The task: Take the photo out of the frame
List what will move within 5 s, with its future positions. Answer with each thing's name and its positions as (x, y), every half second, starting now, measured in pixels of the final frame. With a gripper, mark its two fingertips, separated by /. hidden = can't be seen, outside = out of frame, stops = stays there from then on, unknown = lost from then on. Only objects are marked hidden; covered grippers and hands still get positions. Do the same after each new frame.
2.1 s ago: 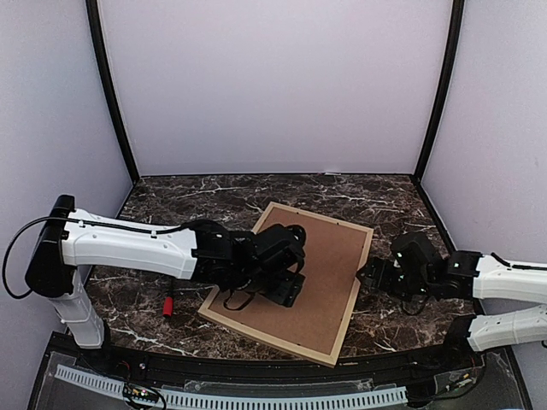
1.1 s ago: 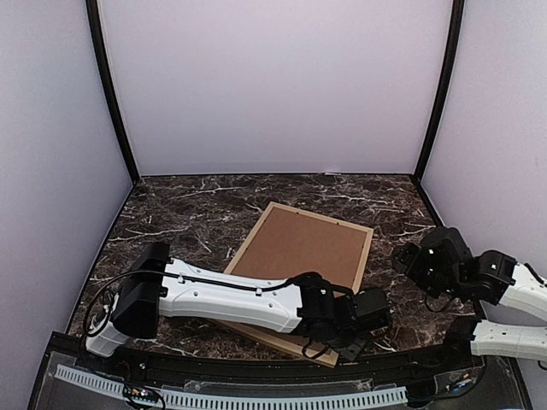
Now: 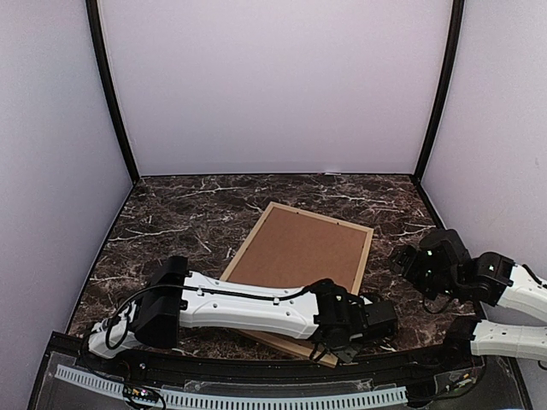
wooden picture frame: (295, 270) (295, 270) (295, 270) (295, 270) (295, 270) (295, 270) (293, 269) (283, 265) (273, 261) stops
robot's left gripper: (335, 339)/(346, 346) (325, 331)/(328, 333) (296, 309)/(314, 321) (342, 309)/(365, 320) (337, 313)/(356, 323) (342, 318)/(354, 325) (345, 318)/(351, 321) (338, 316)/(339, 316) (303, 305)/(305, 306) (302, 292)/(319, 304) (303, 304)/(318, 314)

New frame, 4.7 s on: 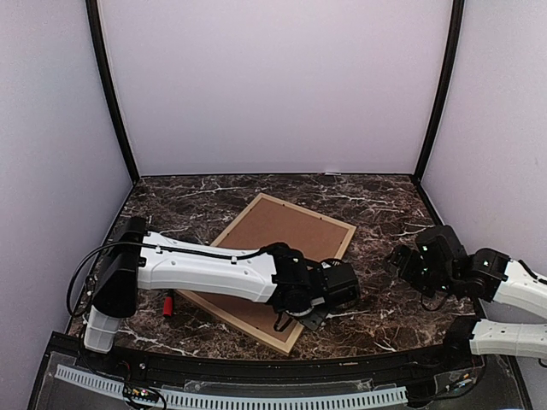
wooden picture frame: (271, 260) (271, 260) (271, 259) (273, 258) (275, 256) (275, 255) (283, 252) (286, 250) (286, 245) (286, 239) (303, 201)
robot's left gripper: (298, 302)/(314, 313) (301, 307)/(314, 317) (305, 309)/(311, 313) (310, 306)/(316, 310) (310, 304)/(317, 308) (312, 302)/(318, 306) (318, 294)/(325, 299) (319, 291)/(326, 296) (315, 278)/(334, 290) (285, 247)/(323, 267) (218, 237)/(255, 251)
robot's right gripper: (385, 259)/(412, 277) (385, 259)/(412, 276) (385, 259)/(411, 277) (373, 264)/(398, 280) (353, 259)/(373, 276) (341, 254)/(357, 274) (328, 260)/(339, 279) (328, 253)/(329, 260) (327, 248)/(329, 255) (330, 230)/(334, 236) (339, 196)/(346, 200)

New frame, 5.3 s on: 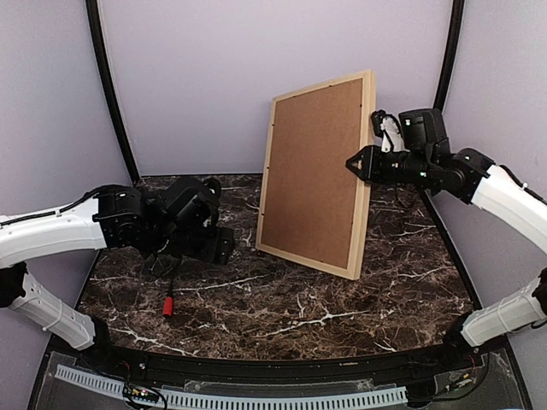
wooden picture frame: (314, 175) (323, 195) (331, 214) (315, 236) (308, 240) (305, 239) (302, 239) (302, 240) (303, 239) (308, 234) (310, 234)
robot's left gripper: (200, 237)/(234, 245) (193, 230)/(223, 232) (171, 216)/(194, 204) (193, 247)/(203, 229) (206, 253)/(212, 231) (214, 255)/(218, 237) (213, 249)/(215, 239) (212, 254)/(214, 244) (213, 255)/(215, 246) (217, 236)/(221, 227) (220, 216)/(226, 211)
robot's right gripper: (348, 164)/(357, 166) (347, 156)/(357, 151) (329, 226)/(334, 215) (317, 262)/(318, 252) (304, 267)/(306, 256) (298, 266)/(299, 256) (294, 265)/(296, 255) (282, 286)/(292, 253) (264, 288)/(284, 249) (304, 193)/(340, 182) (351, 212)/(383, 219)

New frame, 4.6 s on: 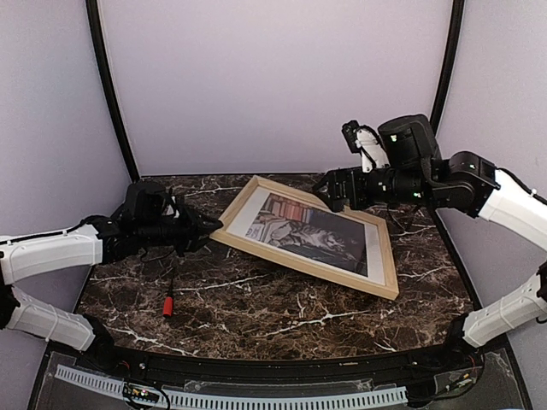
wooden picture frame: (309, 233) (310, 234) (311, 236) (307, 221) (279, 184) (279, 169) (312, 179) (316, 201) (320, 223) (322, 242) (317, 249)
robot's left gripper: (217, 233)/(221, 224) (220, 215)/(226, 210) (223, 177)/(228, 175) (226, 152)/(232, 152) (212, 107)/(221, 110) (233, 119)/(242, 125) (296, 154)/(305, 165) (337, 221)/(344, 236) (340, 287)/(345, 300) (297, 317)/(311, 345) (250, 272)/(272, 285)
robot's right gripper: (314, 190)/(349, 183) (350, 214)/(380, 221) (356, 203)/(385, 213) (351, 199)/(379, 207) (342, 174)/(368, 188) (337, 150)/(348, 182) (361, 136)/(362, 176) (374, 189)/(379, 214) (379, 252)/(381, 263) (365, 275)/(368, 284) (364, 293)/(377, 307)

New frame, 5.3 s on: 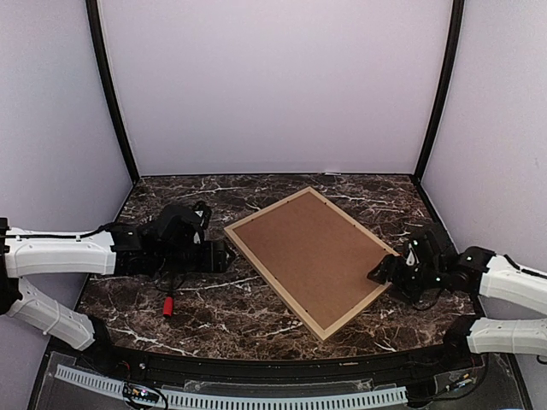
wooden picture frame: (315, 254) (315, 254) (315, 254) (297, 259) (267, 269) stops
robot's left gripper: (210, 256)/(235, 256) (210, 257)/(224, 254) (223, 267)/(234, 265) (221, 254)/(231, 251) (200, 246)/(210, 244) (199, 249)/(210, 248) (201, 242)/(216, 241) (206, 242)/(221, 242) (206, 250)/(220, 250) (206, 253)/(220, 252) (211, 255)/(223, 254)
robot's right gripper: (369, 275)/(389, 291) (381, 221)/(403, 230) (385, 234)/(394, 236) (365, 253)/(371, 254) (328, 291)/(335, 291) (333, 273)/(341, 272) (319, 256)/(341, 258) (319, 263)/(340, 265) (321, 272)/(334, 273) (332, 275)/(332, 275) (331, 275)/(336, 276)

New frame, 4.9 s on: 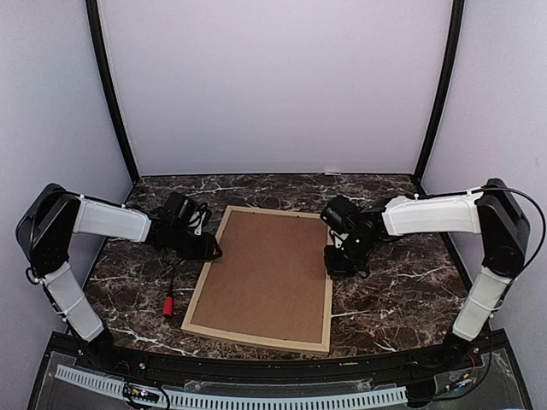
wooden picture frame: (269, 271) (280, 265) (289, 264) (298, 262) (305, 261) (304, 262) (292, 261) (282, 258) (285, 256) stops
robot's left gripper: (210, 255)/(222, 254) (236, 239)/(245, 239) (269, 223)/(276, 222) (247, 196)/(261, 196) (214, 266)/(227, 266) (216, 309)/(226, 309) (217, 300)/(226, 299) (195, 259)/(204, 259) (196, 256)/(205, 257) (196, 256)/(206, 257) (195, 252)/(207, 253)
robot's right gripper: (332, 276)/(334, 276) (316, 286)/(330, 288) (266, 288)/(277, 289) (307, 230)/(321, 230) (356, 216)/(382, 214) (354, 222)/(376, 224) (359, 231)/(378, 237) (351, 259)/(371, 264) (353, 247)/(366, 249) (358, 250)/(372, 251) (363, 252)/(368, 252)

